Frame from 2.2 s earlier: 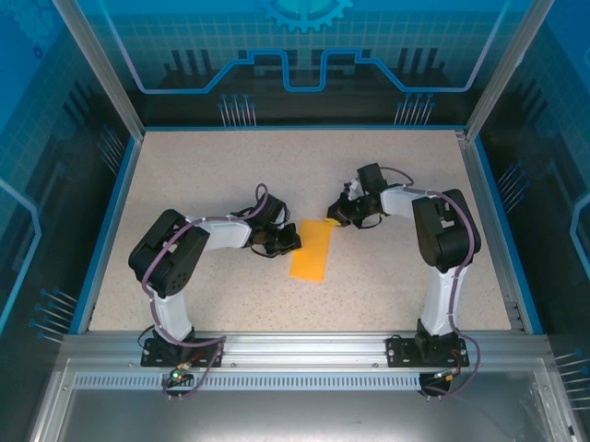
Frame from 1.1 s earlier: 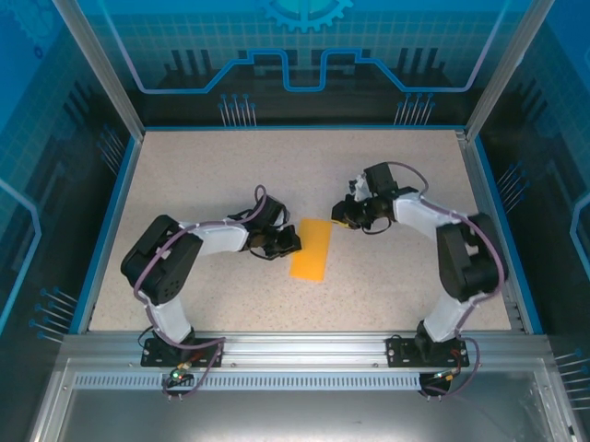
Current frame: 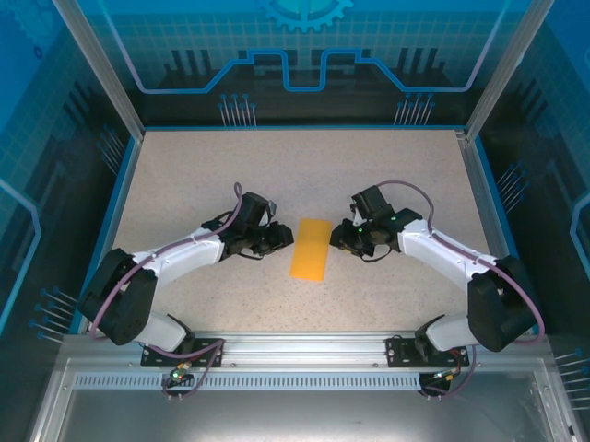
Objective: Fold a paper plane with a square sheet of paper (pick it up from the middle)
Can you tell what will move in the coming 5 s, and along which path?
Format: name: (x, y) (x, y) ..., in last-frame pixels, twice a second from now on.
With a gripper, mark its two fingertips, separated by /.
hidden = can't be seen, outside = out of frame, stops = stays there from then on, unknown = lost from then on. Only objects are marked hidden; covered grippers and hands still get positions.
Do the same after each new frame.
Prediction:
robot's left gripper: (286, 243)/(292, 241) (285, 244)/(292, 240) (283, 249)/(290, 245) (283, 251)/(291, 248) (284, 256)/(296, 250) (287, 255)/(299, 248) (278, 251)/(290, 245) (283, 250)/(295, 243) (286, 250)/(298, 243) (292, 252)/(304, 245) (295, 256)/(307, 249)
robot's right gripper: (333, 244)/(340, 247) (326, 247)/(334, 250) (313, 271)/(320, 272) (319, 275)/(325, 276) (318, 266)/(328, 267) (310, 278)/(323, 278) (312, 268)/(329, 258) (319, 258)/(334, 261) stops

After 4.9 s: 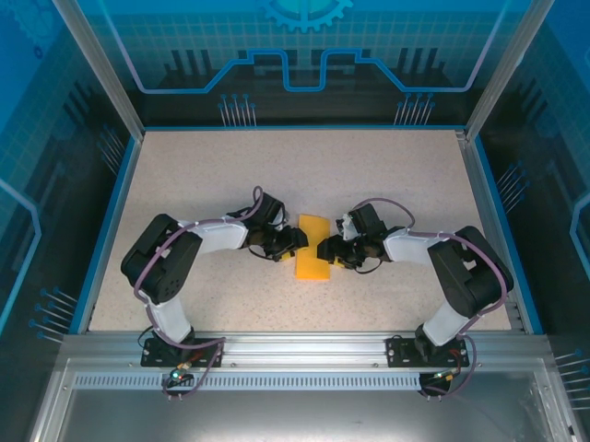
robot's left gripper: (294, 255)/(306, 248) (300, 254)/(310, 248) (304, 250)/(308, 248) (306, 247)/(309, 245) (306, 247)/(309, 245) (306, 247)/(309, 245) (301, 248)/(309, 243) (287, 241)/(300, 235) (288, 245)/(299, 239) (295, 248)/(303, 245) (302, 251)/(309, 248)
robot's right gripper: (318, 256)/(330, 261) (318, 256)/(330, 261) (316, 251)/(334, 251) (302, 285)/(317, 270) (293, 282)/(307, 266) (303, 271)/(307, 267) (311, 266)/(311, 266) (316, 259)/(316, 259) (320, 253)/(320, 253) (325, 254)/(325, 254) (327, 252)/(327, 252)

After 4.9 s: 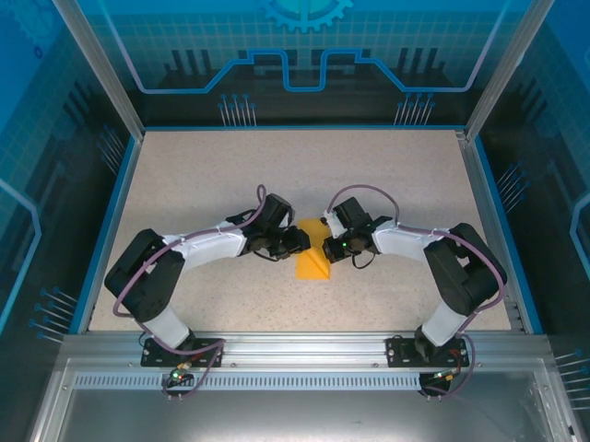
robot's left gripper: (301, 251)/(308, 248) (307, 251)/(312, 248) (310, 252)/(315, 249) (311, 252)/(315, 250) (312, 251)/(316, 249) (318, 249)/(318, 249) (317, 254)/(317, 254) (317, 257)/(317, 257) stops
robot's right gripper: (327, 252)/(327, 252) (327, 252)/(327, 252) (326, 248)/(326, 248) (327, 249)/(327, 249) (329, 252)/(329, 252) (329, 253)/(329, 253) (329, 253)/(329, 253) (329, 253)/(329, 253) (328, 251)/(328, 251) (324, 252)/(324, 252) (322, 271)/(322, 271)

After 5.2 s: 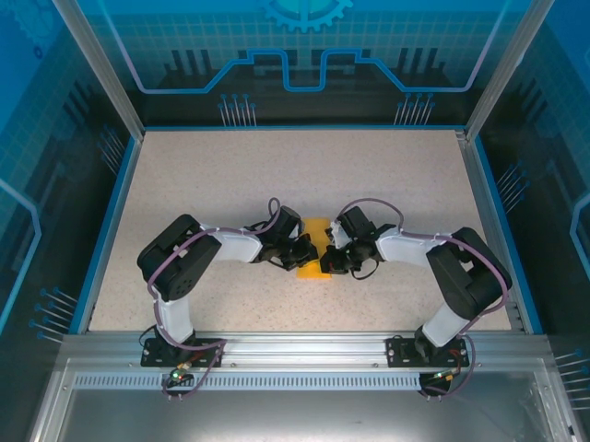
robot's left gripper: (317, 260)/(317, 260) (317, 260)/(317, 260) (318, 261)/(318, 261) (318, 261)/(318, 261) (318, 262)/(318, 262) (318, 262)/(319, 262) (318, 262)/(319, 262) (320, 258)/(322, 257) (318, 260)/(319, 260) (313, 254)/(314, 254) (307, 249)/(308, 248)
robot's right gripper: (321, 270)/(321, 270) (327, 275)/(327, 275) (328, 273)/(328, 273) (326, 271)/(327, 271) (331, 277)/(332, 277) (336, 280)/(338, 281) (327, 273)/(328, 273) stops

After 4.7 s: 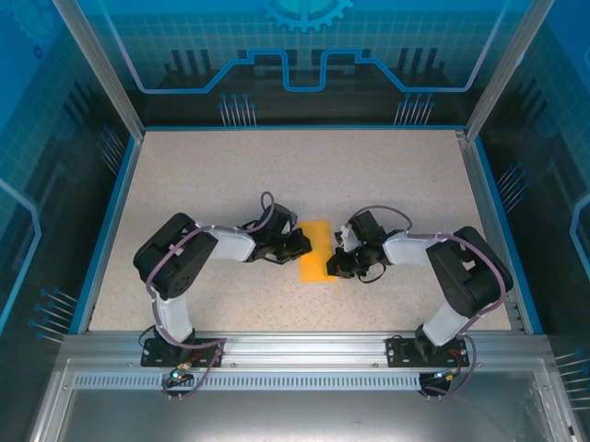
robot's left gripper: (309, 250)/(310, 249) (304, 247)/(305, 246) (296, 243)/(297, 242) (311, 249)/(312, 248) (310, 255)/(310, 255) stops
robot's right gripper: (328, 274)/(328, 274) (328, 274)/(328, 274) (328, 274)/(328, 274) (328, 274)/(328, 274) (328, 271)/(328, 271) (315, 265)/(316, 265) (314, 265)/(315, 265) (323, 272)/(325, 272) (332, 277)/(335, 278) (339, 275)/(346, 276) (332, 265)/(341, 267)

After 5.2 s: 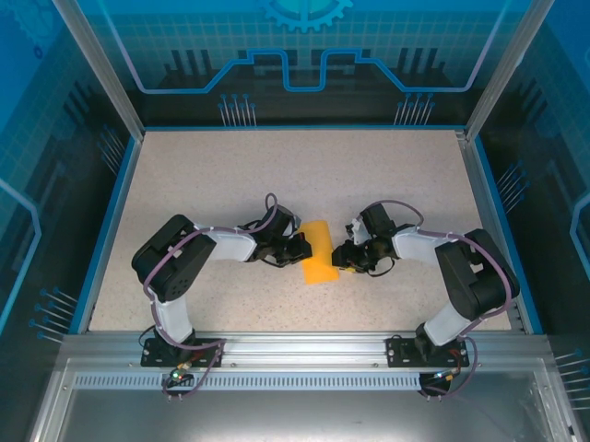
robot's left gripper: (310, 256)/(311, 255) (310, 256)/(311, 255) (309, 254)/(315, 251) (296, 234)/(305, 230) (265, 237)/(278, 231) (220, 243)/(233, 234) (217, 259)/(231, 250) (245, 269)/(258, 261) (259, 267)/(273, 261) (261, 266)/(276, 259) (265, 263)/(280, 256)
robot's right gripper: (332, 265)/(340, 267) (329, 263)/(335, 265) (330, 264)/(332, 264) (335, 259)/(335, 259) (356, 233)/(357, 233) (326, 254)/(330, 252) (301, 262)/(311, 260) (306, 265)/(309, 266) (302, 269)/(306, 270) (307, 245)/(318, 247) (312, 252)/(325, 254)

